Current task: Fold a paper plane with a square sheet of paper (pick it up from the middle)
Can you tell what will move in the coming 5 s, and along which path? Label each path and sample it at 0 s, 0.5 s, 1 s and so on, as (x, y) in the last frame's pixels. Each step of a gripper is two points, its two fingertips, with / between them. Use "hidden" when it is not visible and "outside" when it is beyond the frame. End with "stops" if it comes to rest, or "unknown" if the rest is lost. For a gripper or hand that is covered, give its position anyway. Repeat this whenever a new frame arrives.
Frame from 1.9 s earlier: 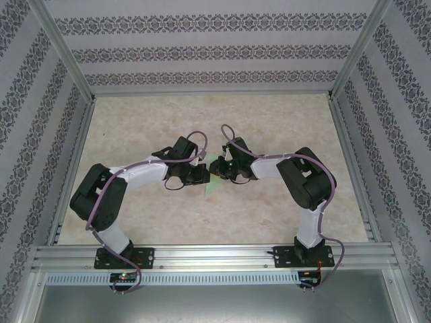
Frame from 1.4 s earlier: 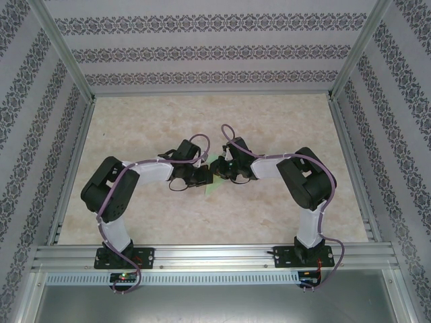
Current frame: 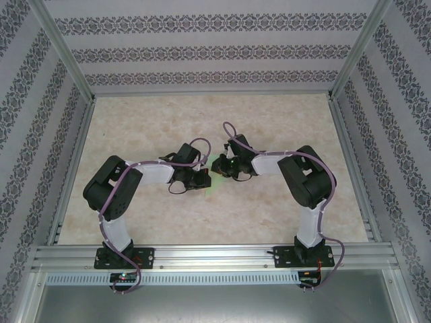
robot's left gripper: (209, 186)/(210, 186) (209, 186)/(209, 186) (209, 186)/(209, 186) (209, 186)/(209, 186) (209, 186)/(209, 186) (212, 181)/(212, 181) (214, 185)/(215, 184) (210, 191)/(211, 191) (206, 198)/(207, 198) (197, 190)/(199, 190) (206, 184)/(208, 183)
robot's right gripper: (212, 170)/(214, 171) (216, 163)/(218, 164) (227, 146)/(230, 148) (220, 150)/(222, 151) (212, 169)/(213, 169) (212, 169)/(213, 169) (211, 168)/(212, 169) (209, 169)/(210, 170) stops

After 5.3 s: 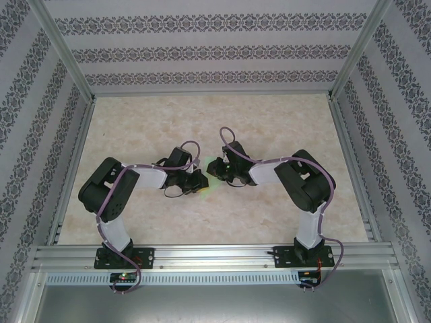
robot's right gripper: (207, 171)/(209, 173) (208, 171)/(209, 172) (208, 176)/(209, 176) (214, 168)/(215, 169) (220, 160)/(222, 161) (225, 151)/(228, 153) (213, 165)/(215, 166) (229, 152)/(231, 153) (214, 157)/(216, 159) (214, 160)/(216, 161) (227, 149)/(229, 151)

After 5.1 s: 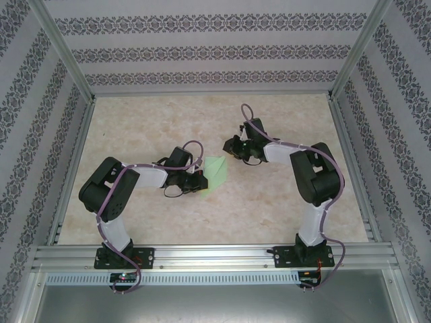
robot's left gripper: (207, 189)/(208, 188) (207, 189)/(208, 188) (207, 188)/(207, 188) (210, 187)/(210, 187) (204, 198)/(205, 198) (201, 198)/(202, 198) (199, 181)/(200, 181) (197, 174)/(198, 174) (193, 171)/(196, 170) (202, 169)/(204, 169) (200, 177)/(201, 176)
robot's right gripper: (223, 149)/(226, 151) (208, 169)/(210, 170) (208, 168)/(209, 169) (207, 168)/(209, 169) (207, 168)/(208, 169) (206, 168)/(208, 169) (208, 165)/(212, 167) (221, 164)/(227, 166) (244, 161)/(255, 165) (226, 173)/(235, 178) (218, 176)/(226, 181)

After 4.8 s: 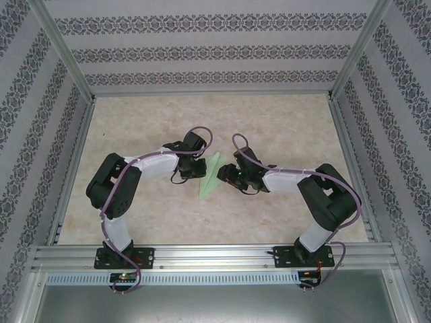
light green folded paper: (211, 174) (211, 174) (211, 174) (212, 174) (213, 174) (212, 174) (213, 174) (215, 172) (218, 168) (225, 160) (238, 179)
robot's left gripper: (200, 175)/(202, 175) (200, 177)/(202, 177) (201, 178)/(202, 178) (202, 179)/(204, 179) (203, 180)/(204, 179) (203, 180)/(204, 179) (203, 180)/(204, 179) (203, 180)/(204, 179) (203, 180)/(205, 179) (187, 163)/(191, 162) (158, 169)/(165, 165)
robot's right gripper: (219, 176)/(227, 181) (217, 176)/(225, 181) (216, 175)/(224, 180) (214, 172)/(221, 178) (212, 170)/(220, 176) (210, 170)/(218, 175) (209, 166)/(215, 170) (210, 170)/(214, 173) (212, 173)/(213, 173) (224, 159)/(224, 159) (233, 172)/(236, 171)

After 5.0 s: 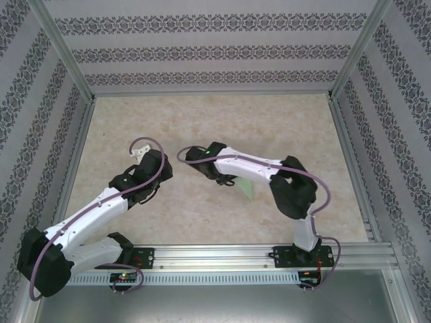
light green folded paper: (238, 179) (218, 187) (216, 187) (216, 186) (217, 186) (218, 186) (218, 186) (220, 183) stops
robot's left gripper: (159, 169)/(166, 165) (145, 173)/(153, 167) (166, 179)/(175, 175) (186, 178)/(194, 175) (190, 179)/(199, 176) (199, 189)/(209, 185) (205, 196)/(216, 191) (216, 187)/(219, 186) (215, 182)/(217, 182) stops
robot's right gripper: (234, 172)/(236, 171) (205, 188)/(216, 182) (224, 186)/(236, 187) (225, 186)/(233, 188) (231, 191)/(234, 193) (230, 191)/(233, 193) (230, 191)/(233, 193) (232, 189)/(237, 192) (236, 194)/(245, 191) (221, 201)/(227, 194) (221, 197)/(225, 192)

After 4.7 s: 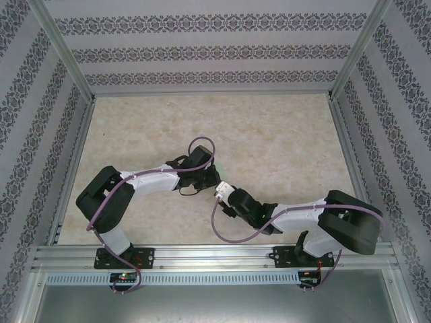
robot's left gripper: (216, 182)/(218, 181) (216, 182)/(218, 181) (214, 182)/(216, 182) (213, 183)/(215, 182) (213, 183)/(215, 182) (204, 178)/(212, 175) (192, 176)/(201, 172) (198, 179)/(207, 175) (200, 174)/(214, 166) (196, 180)/(209, 173) (203, 177)/(205, 176)
robot's right gripper: (221, 197)/(226, 191) (220, 198)/(224, 194) (221, 195)/(223, 193) (219, 193)/(221, 190) (220, 193)/(221, 192) (218, 193)/(218, 193) (215, 191)/(215, 191) (212, 187)/(212, 187) (211, 190)/(211, 190) stops

